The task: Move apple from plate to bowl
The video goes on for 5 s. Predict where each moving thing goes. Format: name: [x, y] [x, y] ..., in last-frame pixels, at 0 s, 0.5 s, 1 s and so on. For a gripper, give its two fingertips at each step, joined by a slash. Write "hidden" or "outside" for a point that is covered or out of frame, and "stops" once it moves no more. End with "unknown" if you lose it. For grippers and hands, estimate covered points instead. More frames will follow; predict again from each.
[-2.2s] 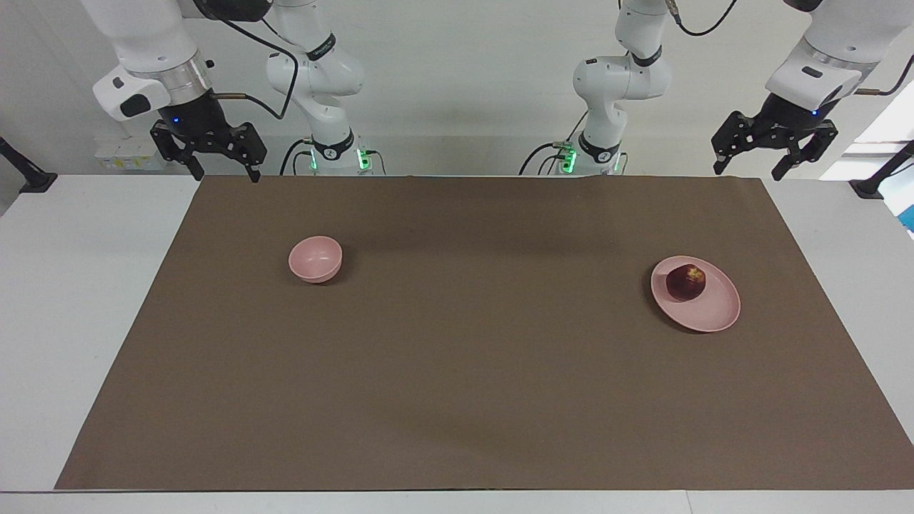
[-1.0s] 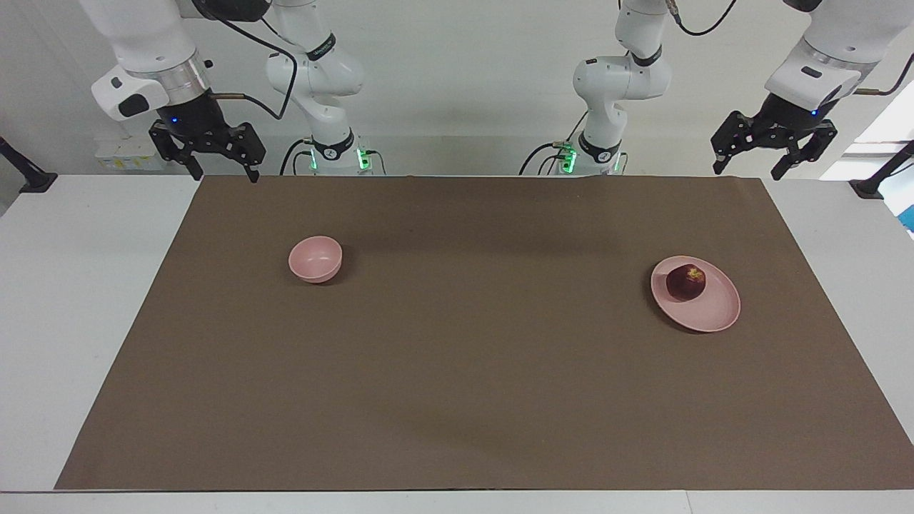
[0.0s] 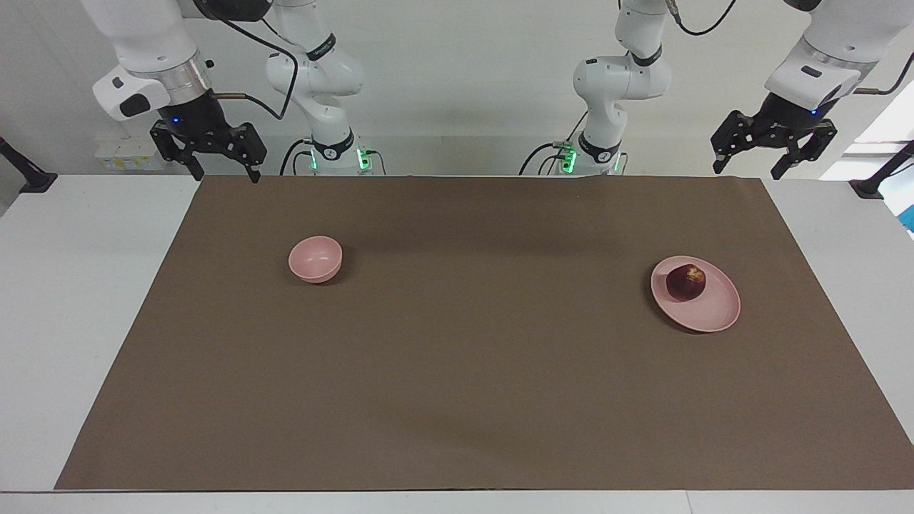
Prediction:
dark red apple: [685, 281] [685, 281] [685, 281] [685, 281] [686, 281] [687, 285] [674, 282] [634, 280] [564, 274] [555, 271] [550, 271]
robot's left gripper: [719, 172]/[774, 177] [703, 223]/[755, 228] [692, 259]/[737, 263] [680, 281]/[720, 282] [676, 287]/[708, 288] [683, 291]/[707, 292] [663, 284]/[688, 285] [604, 280]/[626, 283] [556, 275]/[576, 277] [544, 274]/[565, 276] [539, 274]/[559, 276]
robot's right gripper: [218, 186]/[269, 190] [269, 211]/[313, 220] [330, 235]/[367, 252] [386, 247]/[417, 266] [431, 253]/[458, 273] [468, 250]/[494, 271] [493, 247]/[512, 271] [510, 252]/[528, 275] [521, 262]/[537, 286] [526, 266]/[541, 292] [530, 267]/[549, 291]

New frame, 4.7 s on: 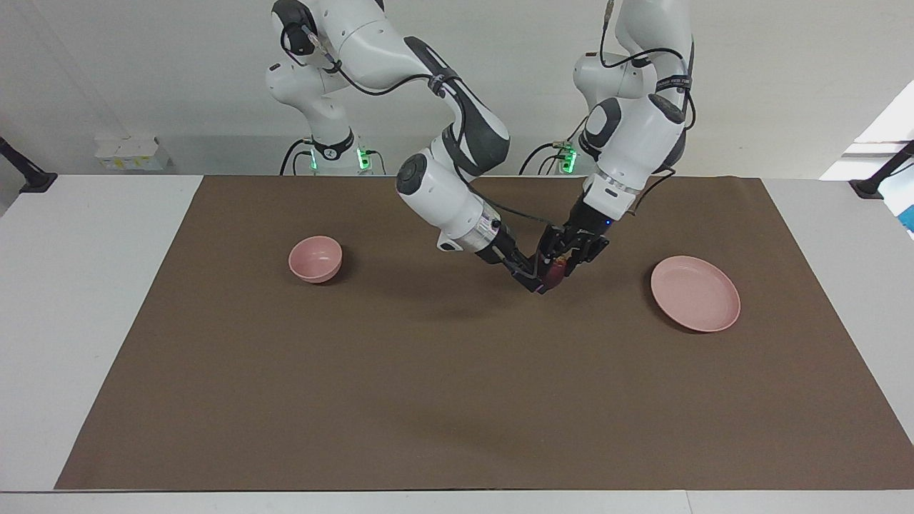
dark red apple: [551, 270] [549, 271] [548, 271] [543, 269] [527, 262] [466, 256] [412, 257] [329, 265] [307, 258] stops
robot's left gripper: [543, 273]/[563, 276] [537, 277]/[558, 279] [537, 278]/[557, 280] [533, 270]/[567, 274] [593, 255]/[633, 259] [655, 250]/[703, 256] [723, 203]/[779, 209] [742, 183]/[798, 188] stops
robot's right gripper: [526, 266]/[543, 290] [531, 272]/[547, 294] [532, 273]/[547, 294] [527, 265]/[542, 285] [491, 256]/[506, 276] [446, 255]/[465, 274] [391, 259]/[417, 271] [310, 271]/[344, 275] [285, 262]/[319, 261] [298, 259]/[329, 258] [290, 264]/[326, 263]

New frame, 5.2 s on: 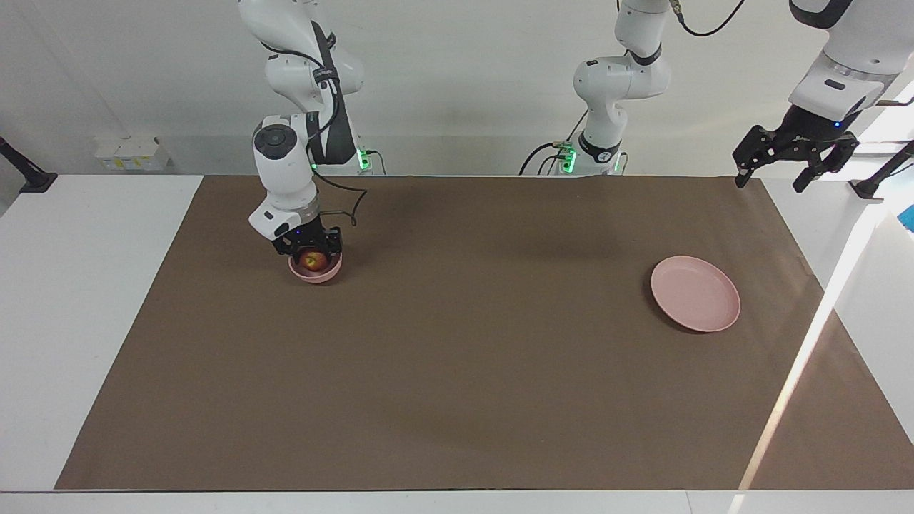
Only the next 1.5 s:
robot's right gripper: [282, 261]/[322, 260] [253, 239]/[299, 240] [227, 194]/[275, 197] [219, 176]/[269, 179]

